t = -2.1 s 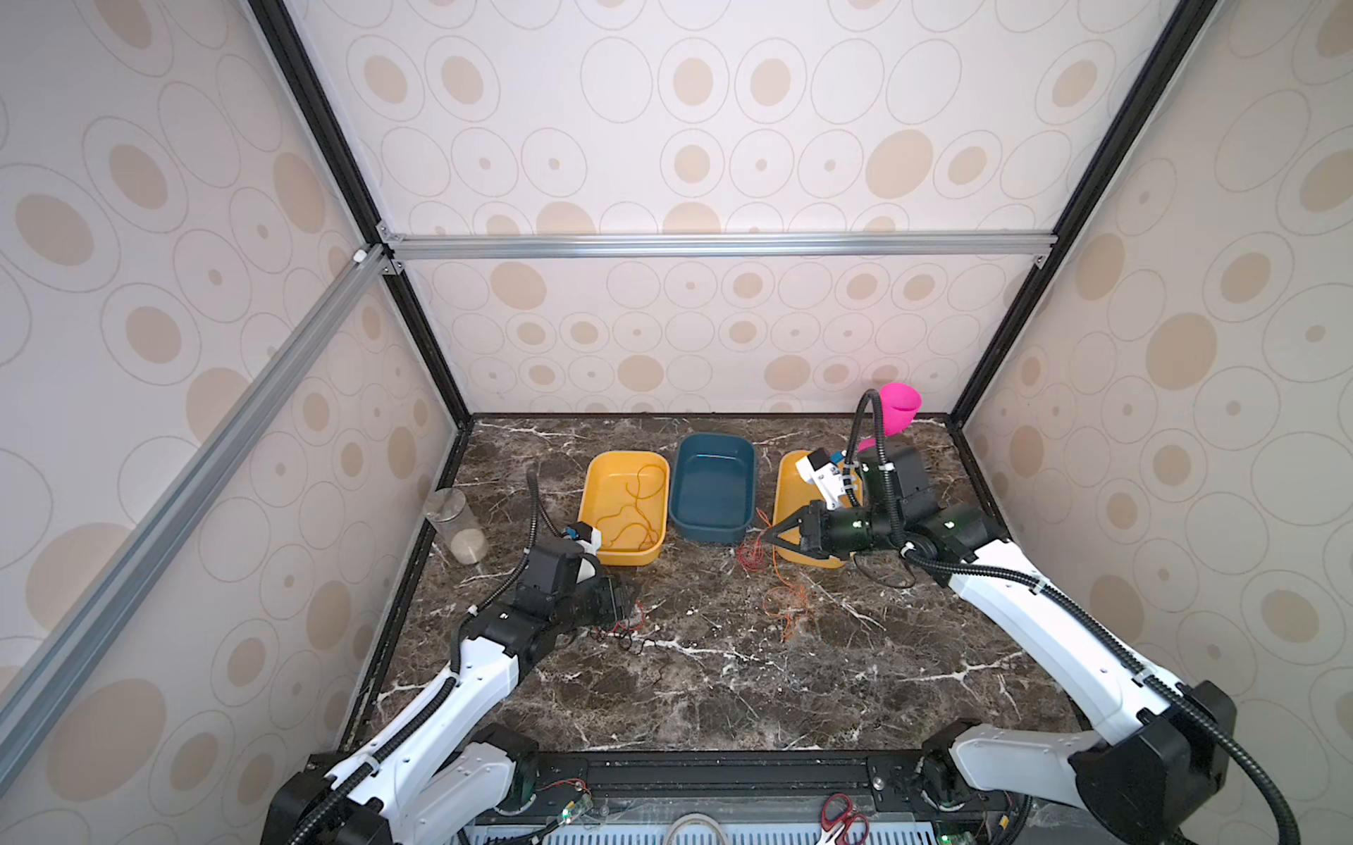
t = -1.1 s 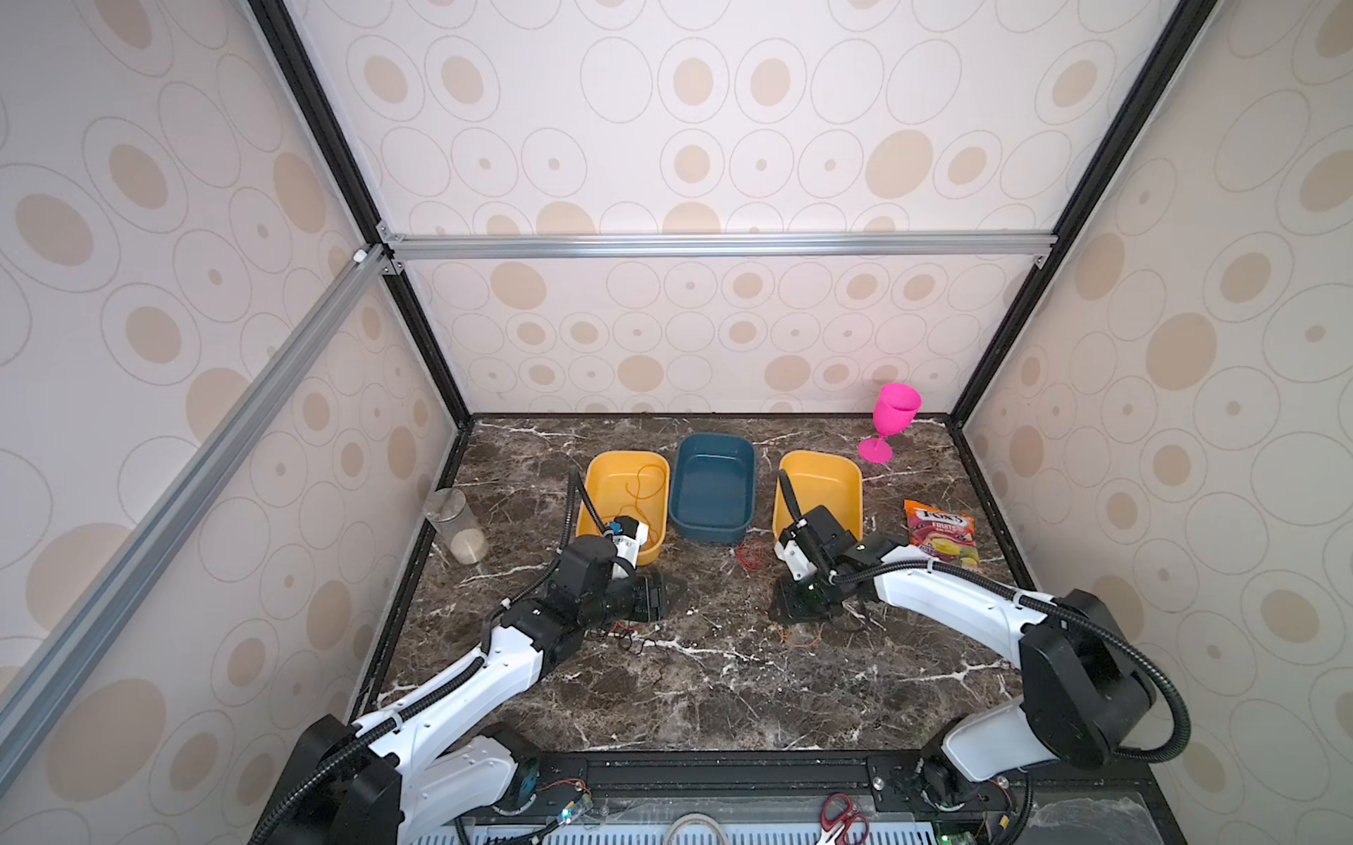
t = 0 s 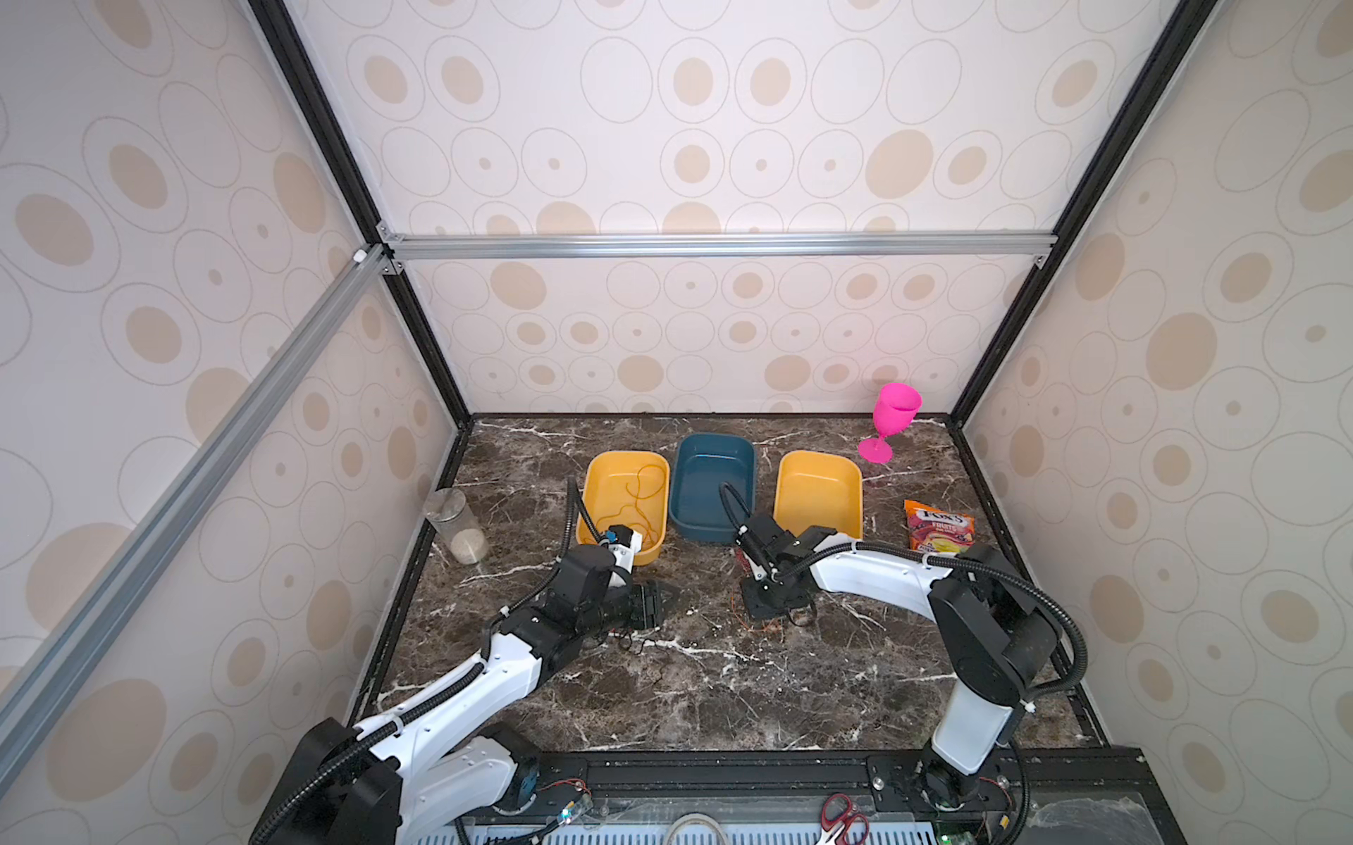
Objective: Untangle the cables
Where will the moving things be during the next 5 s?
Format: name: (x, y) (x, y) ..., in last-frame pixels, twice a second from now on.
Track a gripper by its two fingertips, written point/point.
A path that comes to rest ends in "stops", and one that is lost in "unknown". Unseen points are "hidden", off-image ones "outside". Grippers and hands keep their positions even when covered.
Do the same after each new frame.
orange cable: (769, 608) (731, 566) (693, 524) (635, 477) (628, 498) (621, 518) stops
robot's left gripper: (651, 592)/(679, 594) (642, 587)/(671, 588) (597, 588)/(627, 579) (589, 607)/(618, 596) (594, 610)/(622, 599) (591, 609)/(620, 598) (591, 611)/(621, 600) (599, 613)/(622, 605) (599, 609)/(623, 603) (599, 613)/(619, 607) (605, 606)/(606, 606)
robot's right gripper: (755, 607)/(756, 607) (733, 585)/(733, 585) (683, 506)/(684, 506) (621, 453)/(621, 453) (609, 490)/(621, 489) (613, 487)/(641, 482) (620, 498)/(645, 492) (663, 593)/(685, 585) (640, 649)/(659, 640) (651, 657)/(652, 657) (698, 620)/(698, 620)

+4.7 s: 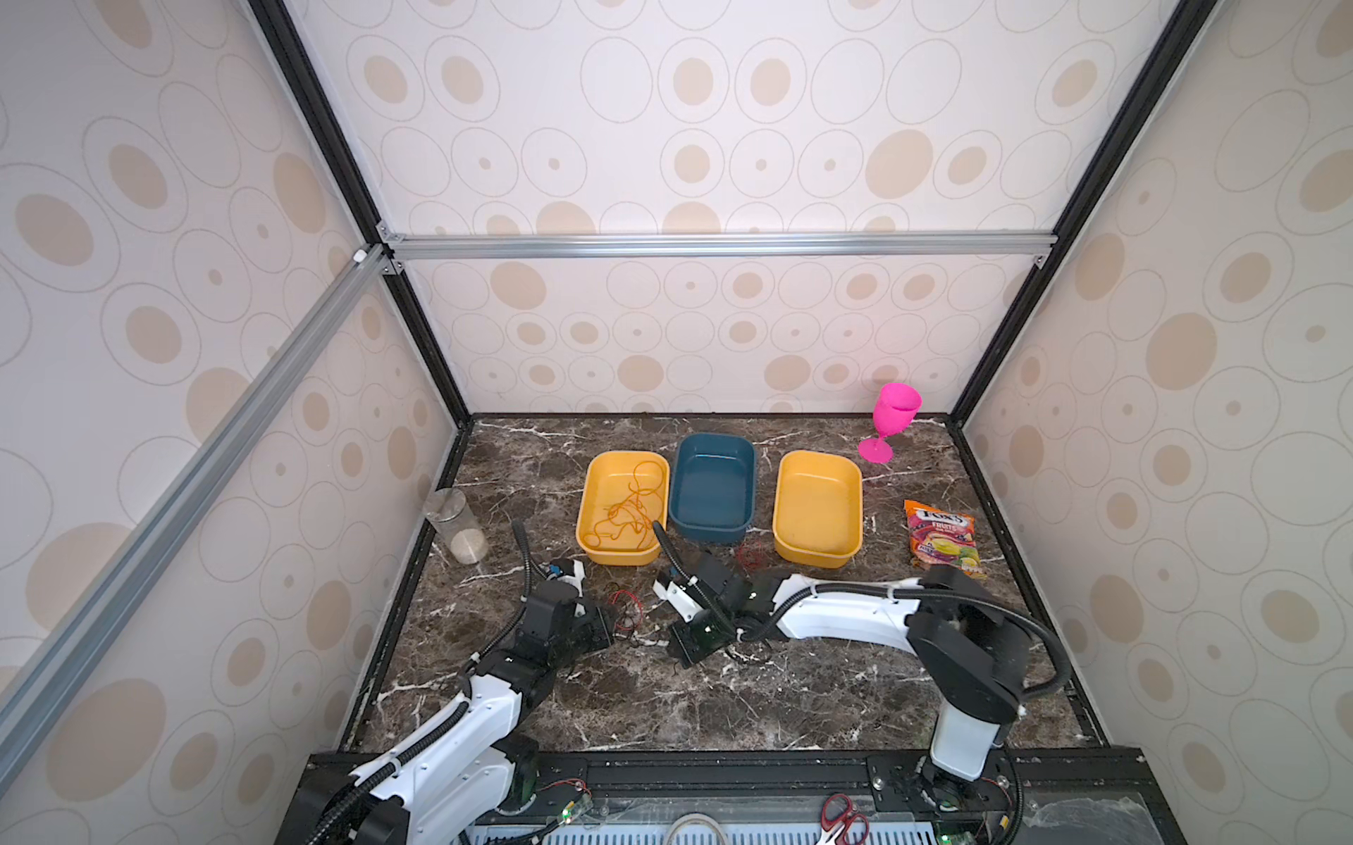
robot's left gripper: (605, 613)/(614, 610) (603, 605)/(603, 604) (594, 611)/(595, 610) (591, 608)/(605, 603) (584, 592)/(613, 584) (586, 593)/(618, 587) (600, 609)/(622, 605) (609, 607)/(621, 604) stops
robot's right gripper: (664, 649)/(664, 649) (730, 606)/(730, 605) (836, 578)/(836, 578) (852, 593)/(852, 593) (850, 633)/(851, 633) (861, 629)/(865, 629) (836, 623)/(859, 621) (703, 640)/(723, 622) (654, 645)/(673, 623) (665, 646)/(668, 643) (700, 629)/(700, 629)

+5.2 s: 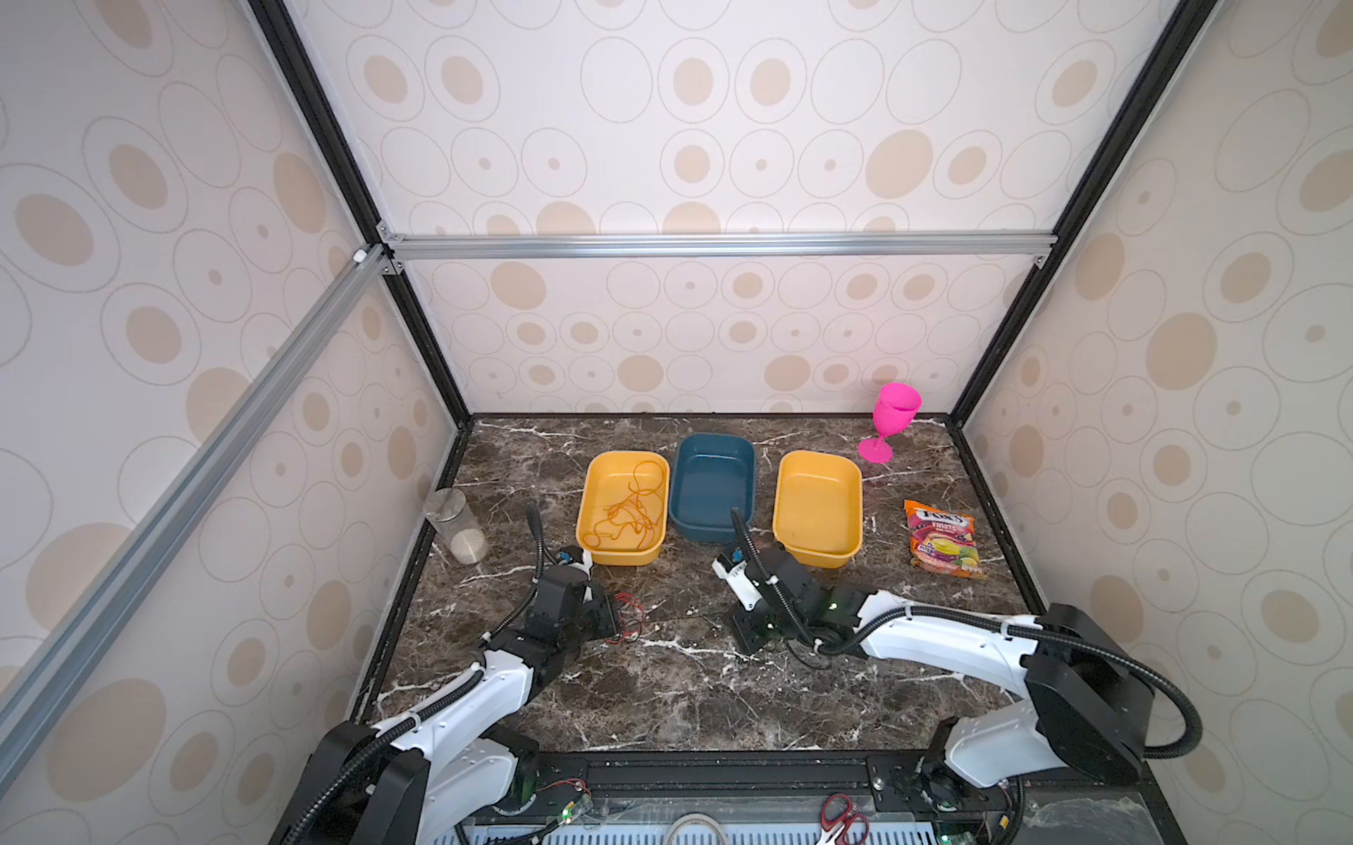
red cable: (628, 613) (642, 614) (656, 616) (659, 617) (665, 615) (669, 614) (666, 612) (646, 609) (640, 611) (649, 613) (658, 614)
black cable: (693, 619) (723, 620) (753, 621) (759, 621) (752, 621) (748, 621) (770, 620) (821, 619) (843, 614) (835, 590) (833, 546)
robot's left gripper: (613, 602)/(614, 602) (607, 601)/(608, 601) (597, 603)/(598, 603) (589, 596)/(609, 591) (631, 596)/(660, 595) (652, 611)/(679, 615) (651, 604)/(652, 605) (615, 605)/(616, 605) (619, 606)/(621, 606) (640, 608)/(641, 608) (648, 607)/(650, 607)
robot's right gripper: (721, 616)/(722, 616) (806, 598)/(806, 598) (857, 604)/(857, 604) (828, 610)/(829, 610) (800, 612)/(800, 612) (790, 612)/(790, 612) (813, 604)/(813, 604) (903, 602)/(903, 602) (871, 601)/(872, 601) (847, 572)/(847, 572) (833, 520)/(833, 520)

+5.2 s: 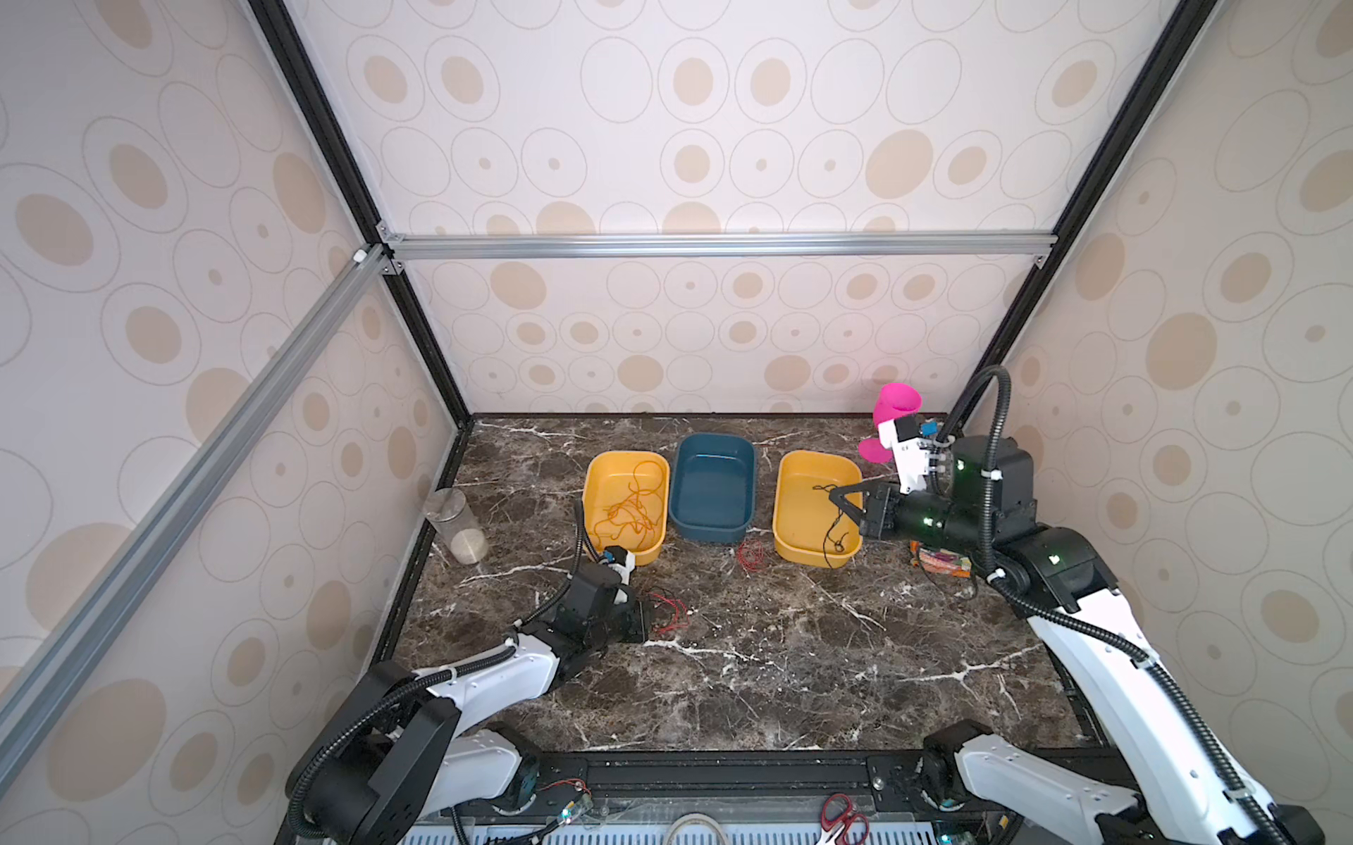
red cable: (662, 615) (662, 617) (662, 617) (666, 618) (671, 619) (672, 619) (672, 619) (670, 619) (668, 619) (679, 619) (689, 617)
black cable: (835, 526) (816, 499) (822, 465) (821, 489) (819, 514) stops
robot's right gripper: (830, 494)/(830, 494) (818, 416)/(819, 416) (832, 401)/(832, 401) (817, 453)/(817, 453) (822, 499)/(834, 502) (828, 499)/(852, 503) (786, 522)/(808, 522) (700, 597)/(722, 589) (680, 618)/(696, 611) (692, 615)/(693, 615) (711, 616)/(711, 616)

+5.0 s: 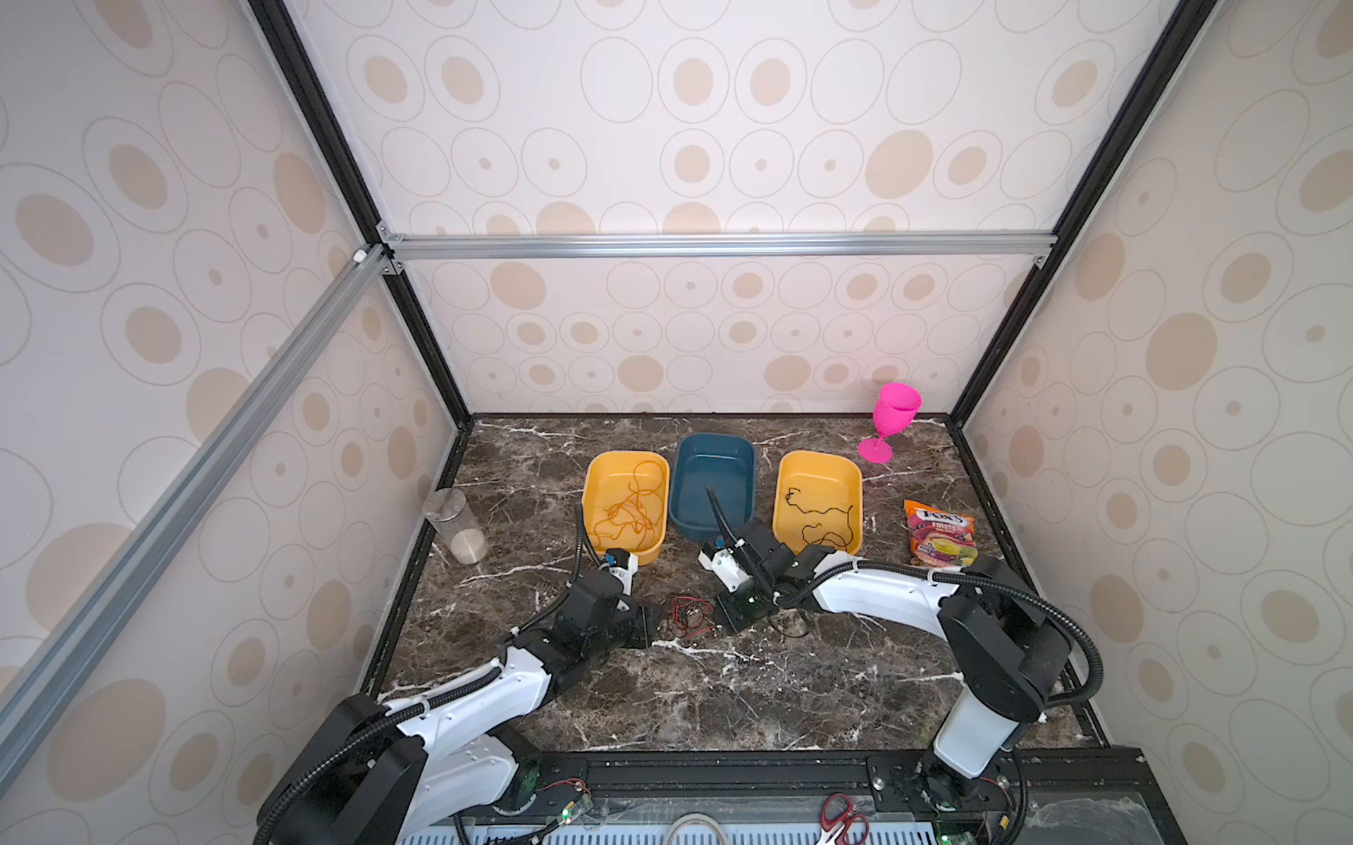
red cable: (689, 617) (689, 616) (689, 615) (689, 615) (684, 613) (686, 603) (704, 605) (725, 611) (727, 610) (718, 607) (730, 607)
robot's left gripper: (651, 611)/(665, 611) (658, 617)/(672, 617) (659, 618)/(672, 618) (658, 619)/(673, 619) (661, 618)/(676, 619) (662, 609)/(663, 609) (636, 602)/(639, 601) (619, 611)/(622, 610) (653, 617)/(673, 617) (690, 628)/(711, 633) (694, 617)/(695, 617)
robot's right gripper: (711, 616)/(711, 616) (702, 625)/(720, 611) (681, 594)/(695, 583) (687, 599)/(688, 599) (684, 600)/(684, 600) (696, 586)/(697, 586) (736, 581)/(737, 580) (753, 593)/(754, 593) (737, 595)/(737, 595) (726, 590)/(726, 589) (738, 593)/(739, 593)

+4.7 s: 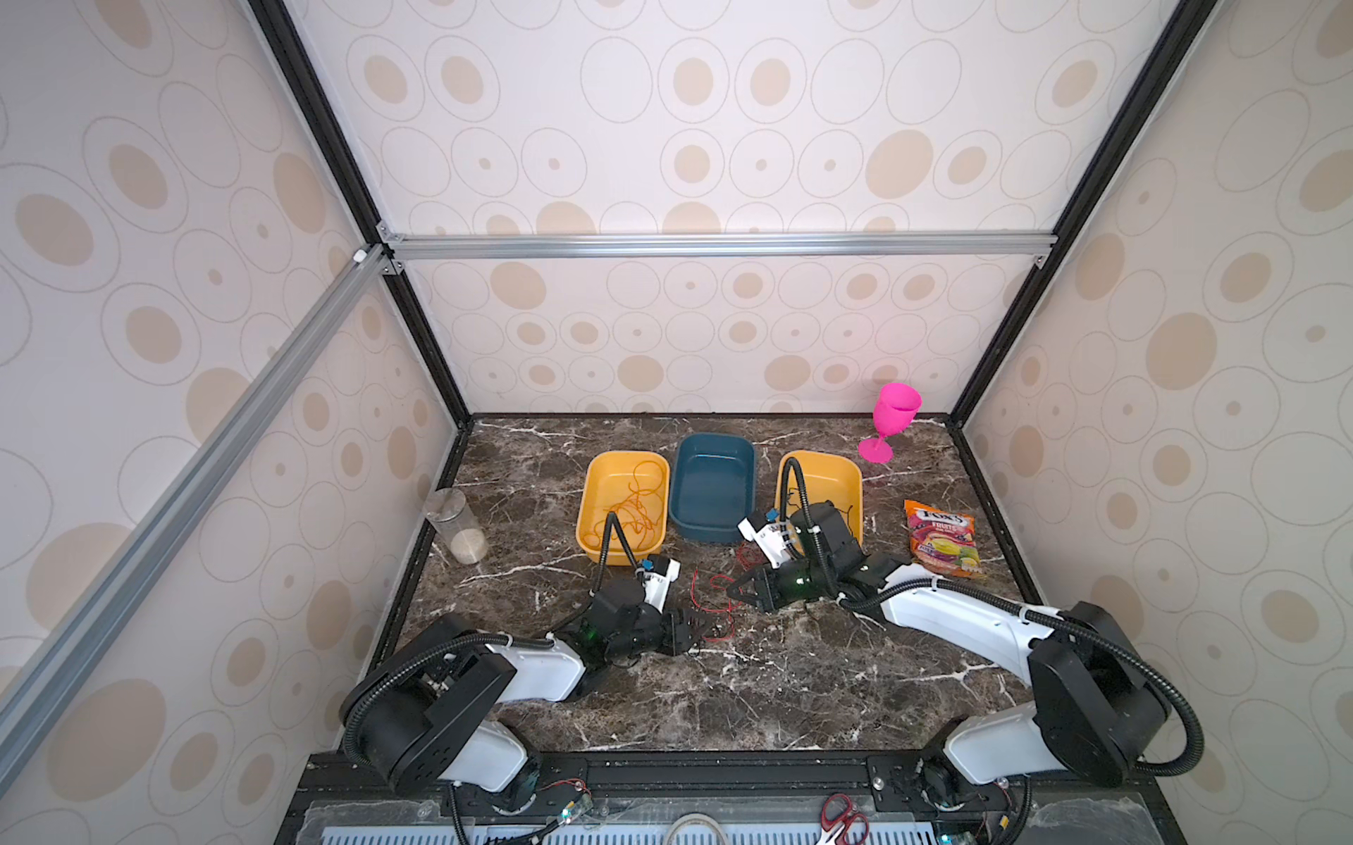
red cable: (717, 606) (739, 607) (762, 608) (812, 602) (838, 596) (826, 583) (775, 539) (728, 499) (707, 492) stops
robot's left gripper: (697, 619)/(712, 622) (683, 612)/(684, 612) (635, 607)/(636, 607) (597, 613)/(598, 613) (587, 616)/(588, 615) (619, 612)/(620, 611) (661, 618)/(662, 618) (662, 622)/(675, 622) (646, 620)/(670, 621) (622, 616)/(650, 613) (614, 626)/(640, 621)
robot's right gripper: (726, 590)/(726, 590) (764, 585)/(764, 585) (828, 586)/(829, 586) (872, 589)/(873, 589) (897, 581)/(897, 581) (852, 557)/(852, 557) (798, 521)/(798, 522) (737, 467)/(737, 467) (713, 477)/(727, 477) (694, 517)/(717, 514) (670, 612)/(693, 604)

